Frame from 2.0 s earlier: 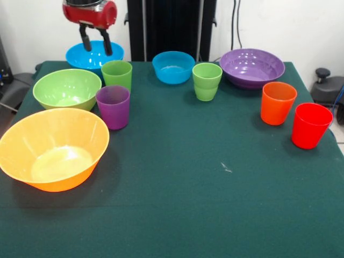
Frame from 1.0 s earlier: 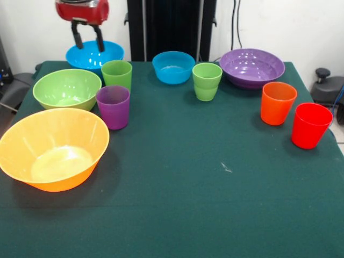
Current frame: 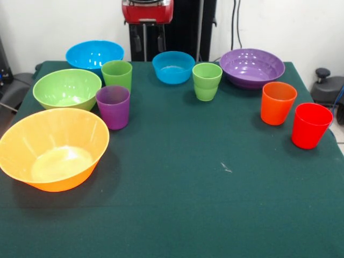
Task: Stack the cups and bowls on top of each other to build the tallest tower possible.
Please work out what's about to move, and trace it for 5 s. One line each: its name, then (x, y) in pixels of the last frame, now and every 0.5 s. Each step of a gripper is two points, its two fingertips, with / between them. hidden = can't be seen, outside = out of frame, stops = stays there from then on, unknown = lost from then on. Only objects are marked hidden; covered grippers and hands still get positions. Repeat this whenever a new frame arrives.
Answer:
gripper: (162, 51)/(144, 51) (155, 50)/(138, 50) (154, 50)/(136, 50) (152, 48)/(134, 48) (147, 40)/(129, 39) (161, 41)/(143, 41) (181, 43)/(163, 42) (180, 43)/(162, 42) (188, 43)/(170, 41) (197, 46)/(179, 45) (171, 52)/(154, 50)

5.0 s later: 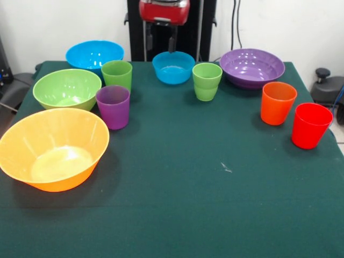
gripper: (171, 52)/(154, 50) (164, 59)/(148, 57) (165, 62)/(150, 60) (163, 62)/(148, 59) (160, 62)/(145, 59) (125, 66)/(111, 62) (77, 66)/(64, 62) (69, 67)/(55, 63) (100, 75)/(83, 71) (119, 79)/(101, 76) (124, 81)/(106, 78)

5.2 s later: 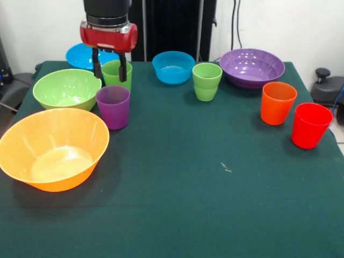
gripper: (121, 81)/(103, 77) (93, 74)/(75, 70) (72, 68)/(54, 63) (65, 66)/(47, 61) (60, 62)/(41, 57) (60, 62)/(40, 56) (56, 66)/(36, 60) (55, 75)/(34, 69) (52, 76)/(30, 70) stops

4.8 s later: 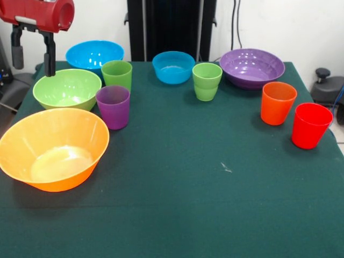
gripper: (48, 75)/(26, 69) (56, 77)/(33, 71) (74, 83)/(47, 80) (91, 83)/(64, 81) (104, 86)/(78, 82) (110, 114)/(89, 110) (132, 122)/(112, 119) (192, 130)/(169, 126) (191, 130)/(168, 126) (89, 105)/(70, 98) (32, 89)/(16, 81)

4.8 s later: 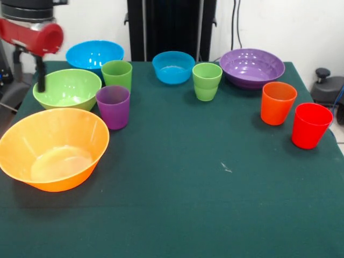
gripper: (35, 90)/(19, 82) (47, 96)/(31, 88) (88, 109)/(69, 103) (95, 111)/(75, 104) (95, 103)/(76, 97) (110, 99)/(92, 94) (124, 90)/(106, 86) (126, 71)/(108, 67) (122, 73)/(105, 68) (103, 94)/(85, 89) (83, 110)/(65, 104)

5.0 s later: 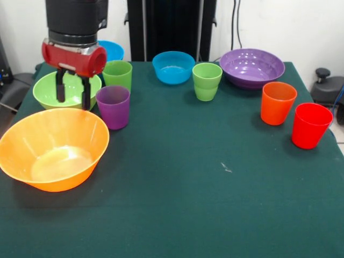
gripper: (83, 110)/(65, 104) (63, 127)/(44, 120) (50, 138)/(31, 131) (104, 146)/(82, 139) (178, 158)/(154, 152) (249, 171)/(221, 164) (284, 173)/(255, 166) (212, 147)/(188, 140) (86, 108)/(68, 101) (87, 96)/(69, 90) (138, 98)/(120, 94)

